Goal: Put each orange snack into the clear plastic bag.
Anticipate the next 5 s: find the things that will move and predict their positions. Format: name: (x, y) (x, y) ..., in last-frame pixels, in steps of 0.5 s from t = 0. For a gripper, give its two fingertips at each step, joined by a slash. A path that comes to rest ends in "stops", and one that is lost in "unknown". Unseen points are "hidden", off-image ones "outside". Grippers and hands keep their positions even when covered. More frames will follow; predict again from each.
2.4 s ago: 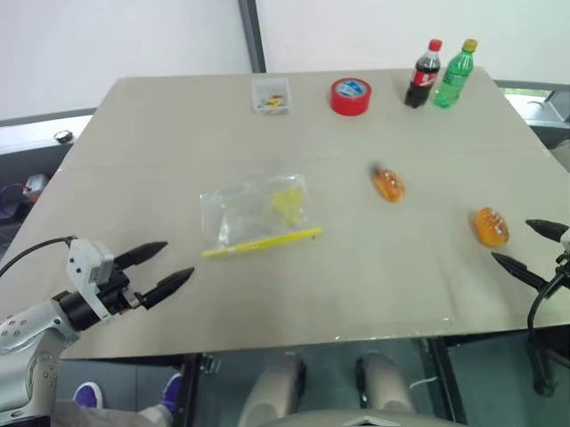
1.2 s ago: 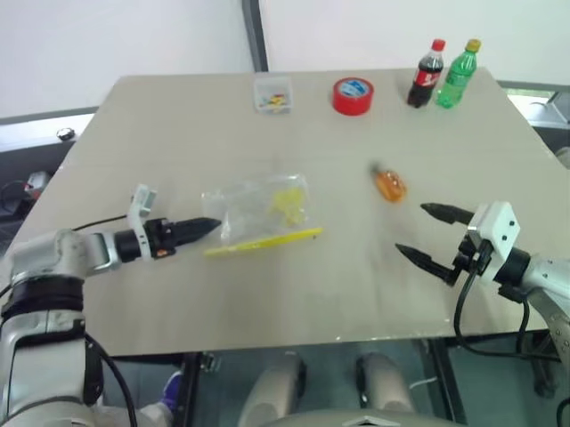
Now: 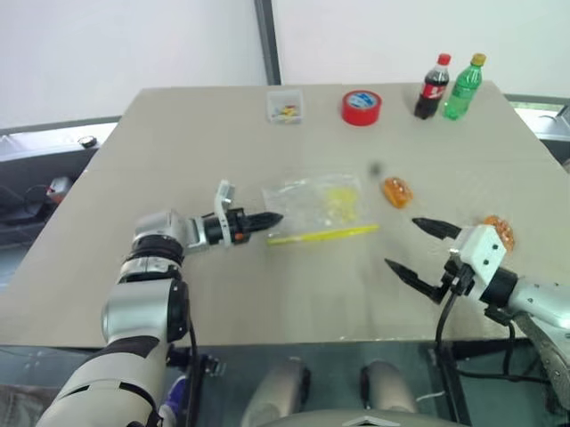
clear plastic bag with yellow zipper: (317, 208) (320, 210) (311, 205) (310, 191) (311, 176) (310, 171) (310, 172) (309, 174) (306, 178) (303, 183) (294, 181)
oblong orange bread snack: (396, 192) (389, 189) (385, 187) stops
plump orange bread snack: (498, 234) (490, 230) (485, 227) stops
left gripper: (281, 218)/(284, 216) (287, 221)/(290, 219) (284, 212)/(288, 212) (282, 201)/(289, 209) (281, 189)/(293, 208) (281, 183)/(297, 204) (287, 184)/(293, 192) (287, 185)/(290, 188) (288, 191)/(290, 195) (288, 196)/(291, 201) (277, 197)/(280, 202)
right gripper: (411, 220)/(385, 259) (380, 215)/(360, 252) (363, 202)/(355, 232) (355, 181)/(350, 201) (348, 159)/(344, 169) (343, 149)/(339, 156) (342, 152)/(339, 158) (342, 162)/(339, 168) (332, 174)/(332, 181) (323, 186)/(325, 194) (329, 179)/(322, 197)

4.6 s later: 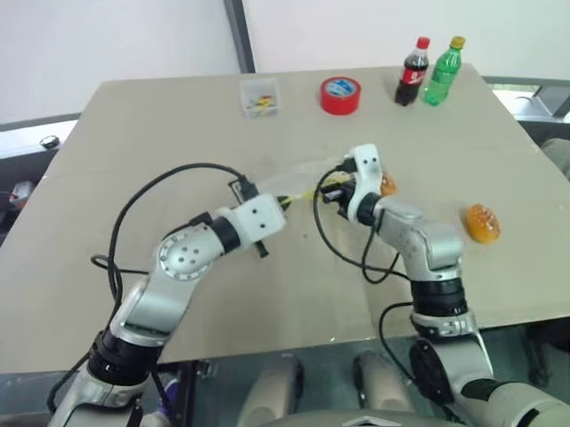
clear plastic bag with yellow zipper: (303, 184) (291, 179) (277, 171) (279, 167) (284, 171) (297, 183) (308, 191) (330, 190) (342, 178) (316, 157) (312, 166)
oblong orange bread snack: (382, 184) (384, 184) (382, 183) hidden hidden (319, 183) (326, 191) (342, 191) (333, 181) (315, 172) (313, 174)
left gripper: (289, 197)/(291, 202) (274, 196)/(277, 200) (257, 188)/(260, 192) (258, 181)/(261, 184) (267, 182)/(271, 186) (284, 196)/(287, 200) (284, 202)/(287, 206) (295, 187)/(297, 192) (297, 178)/(300, 183) (280, 142)/(284, 147) (283, 161)/(286, 167)
right gripper: (321, 189)/(323, 197) (329, 176)/(321, 197) (334, 161)/(316, 197) (345, 156)/(324, 187) (334, 167)/(318, 189) (328, 176)/(313, 191) (334, 179)/(313, 202) (358, 178)/(328, 201) (347, 167)/(317, 188) (336, 131)/(313, 164) (386, 161)/(363, 187)

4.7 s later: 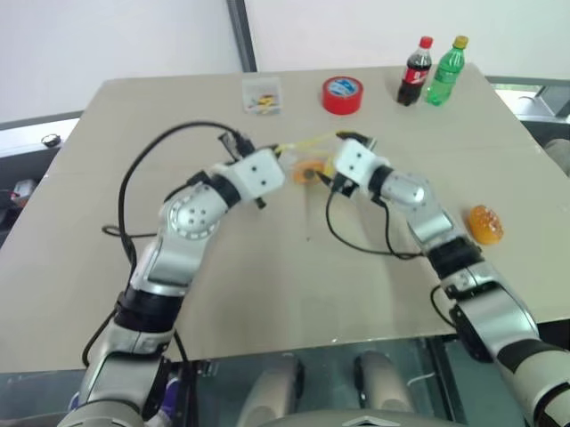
clear plastic bag with yellow zipper: (309, 159) (314, 171) (318, 181) (318, 182) (315, 188) (304, 202) (304, 200) (307, 194) (306, 193) (305, 192) (309, 186)
oblong orange bread snack: (310, 172) (315, 175) (319, 178) (319, 178) (319, 181) (313, 188) stops
plump orange bread snack: (485, 224) (487, 226) (490, 226) (470, 222) (363, 206) (328, 204) (315, 206) (314, 200) (314, 199) (314, 197) (319, 190)
left gripper: (278, 145)/(281, 150) (287, 172)/(290, 178) (294, 194)/(297, 199) (294, 195)/(296, 200) (294, 205)/(296, 210) (292, 221)/(294, 227) (282, 212)/(284, 217) (278, 200)/(281, 205) (278, 200)/(281, 205) (278, 200)/(281, 205) (276, 188)/(280, 192)
right gripper: (336, 134)/(315, 171) (419, 178)/(395, 197) (488, 215)/(464, 221) (476, 215)/(456, 226) (372, 201)/(354, 214) (344, 196)/(325, 213) (350, 188)/(329, 217) (364, 180)/(351, 215) (361, 183)/(352, 209) (357, 186)/(354, 202) (361, 175)/(362, 181)

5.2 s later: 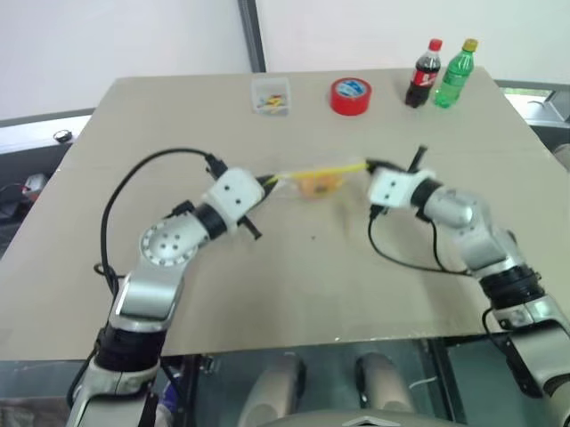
clear plastic bag with yellow zipper: (315, 180) (326, 134) (308, 174) (307, 173) (305, 172) (338, 132) (336, 181) (332, 194) stops
oblong orange bread snack: (315, 184) (333, 145) (303, 172) (305, 178) (307, 185) (343, 138) (347, 173) (346, 187) stops
plump orange bread snack: (324, 183) (343, 146) (317, 177) (320, 179) (322, 181) (357, 134) (357, 185) (353, 203) hidden hidden hidden
left gripper: (274, 175)/(278, 180) (281, 111)/(285, 116) (295, 168)/(298, 173) (287, 159)/(291, 163) (278, 150)/(284, 154) (294, 124)/(297, 129) (299, 186)/(301, 191) (302, 197)/(304, 202) stops
right gripper: (366, 161)/(368, 167) (417, 110)/(415, 117) (407, 189)/(393, 212) (387, 177)/(379, 192) (368, 165)/(365, 173) (395, 111)/(394, 120) (413, 187)/(400, 209) (337, 201)/(332, 229) (316, 191)/(314, 217) (313, 194)/(314, 201) (308, 190)/(307, 209)

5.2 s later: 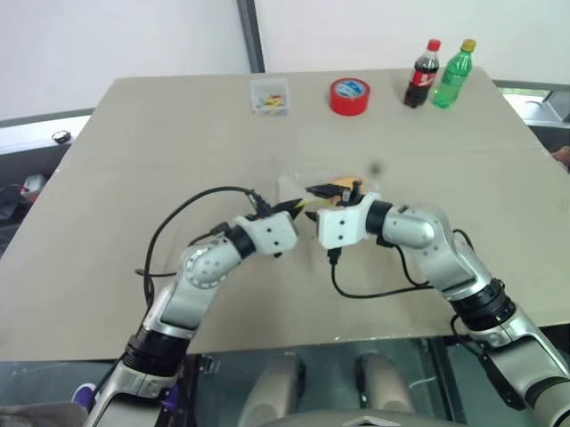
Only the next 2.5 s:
clear plastic bag with yellow zipper: (331, 196) (331, 195) (331, 195) (330, 192) (331, 175) (337, 155)
oblong orange bread snack: (346, 188) (345, 188) (344, 188) (342, 186) (344, 175) (350, 161)
plump orange bread snack: hidden hidden hidden hidden (351, 187) (354, 168)
left gripper: (302, 199)/(304, 206) (303, 198)/(305, 206) (303, 198)/(305, 206) (297, 196)/(299, 203) (289, 167)/(291, 173) (290, 129)/(293, 135)
right gripper: (305, 189)/(305, 212) (308, 195)/(308, 209) (309, 197)/(311, 206) (337, 197)/(338, 205) (387, 167)/(386, 174) (400, 122)/(398, 130)

